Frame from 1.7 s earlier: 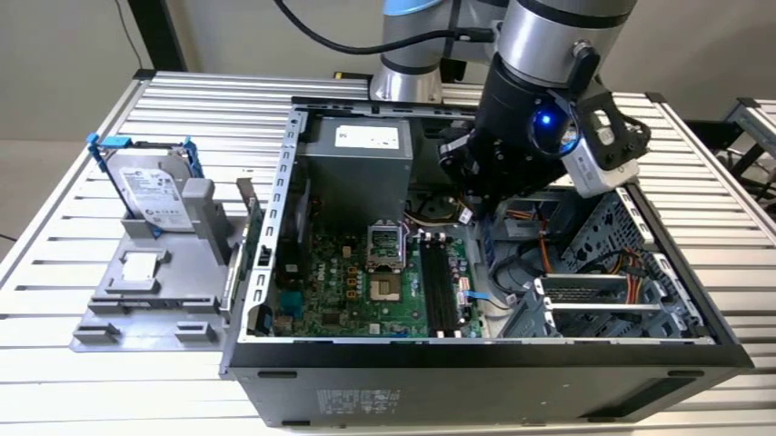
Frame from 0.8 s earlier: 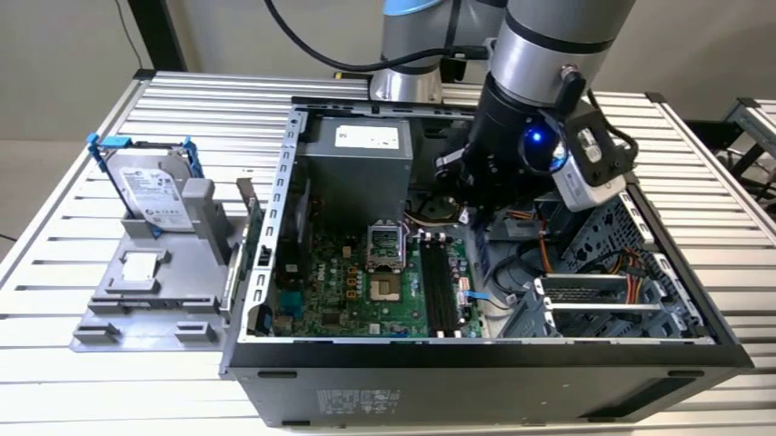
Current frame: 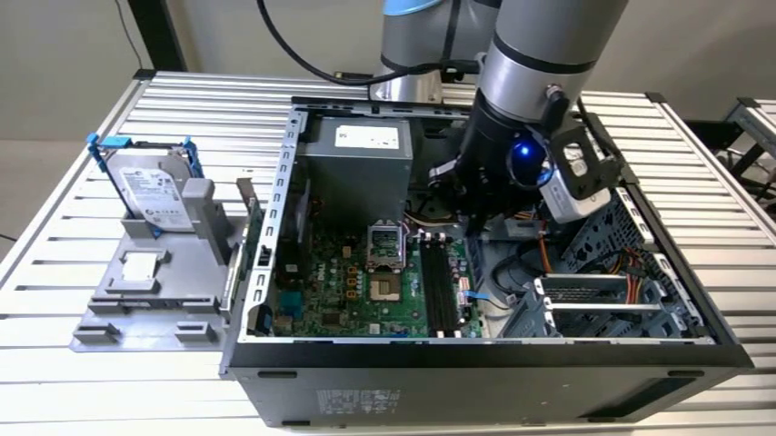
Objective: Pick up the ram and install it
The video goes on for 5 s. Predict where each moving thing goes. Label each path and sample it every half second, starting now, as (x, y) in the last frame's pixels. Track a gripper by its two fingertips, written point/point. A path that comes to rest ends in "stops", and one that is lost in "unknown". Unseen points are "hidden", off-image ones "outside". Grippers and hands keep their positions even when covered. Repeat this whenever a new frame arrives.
blue RAM stick: (473, 248) (470, 252) (468, 255) (466, 260) (464, 264) (462, 268) (460, 271) (458, 273) (456, 276) stops
gripper: (470, 231)/(470, 231) (468, 235)/(468, 235) (467, 240)/(467, 240) (466, 245)/(466, 245) (465, 250)/(465, 250) (463, 254)/(463, 254) (461, 257)/(461, 257) (460, 258)/(460, 258) (458, 262)/(458, 262) stops

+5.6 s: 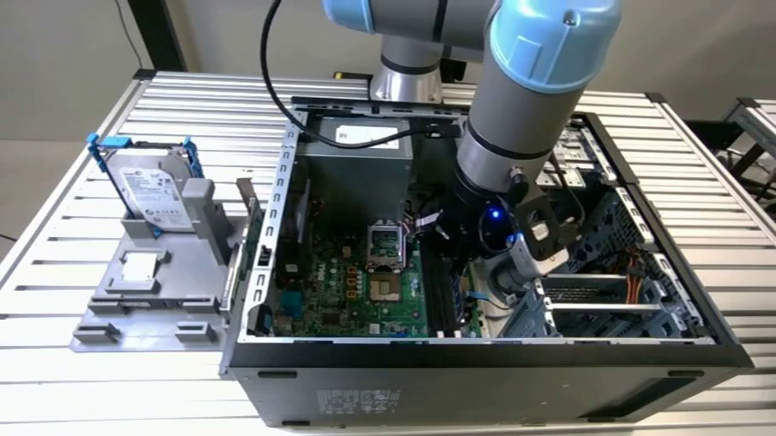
gripper: (453, 269)/(453, 269) (453, 269)/(453, 269) (453, 271)/(453, 271) (453, 271)/(453, 271) (453, 271)/(453, 271) (453, 272)/(453, 272) (452, 273)/(452, 273) (451, 274)/(451, 274) (453, 274)/(449, 274) (485, 268)/(420, 269) (490, 259)/(423, 258)

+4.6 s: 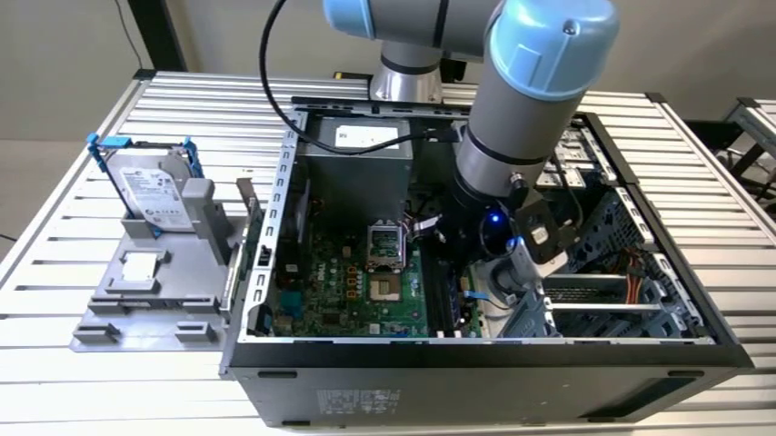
gripper: (486, 267)/(421, 267) (491, 257)/(423, 256) (455, 261)/(455, 261) stops

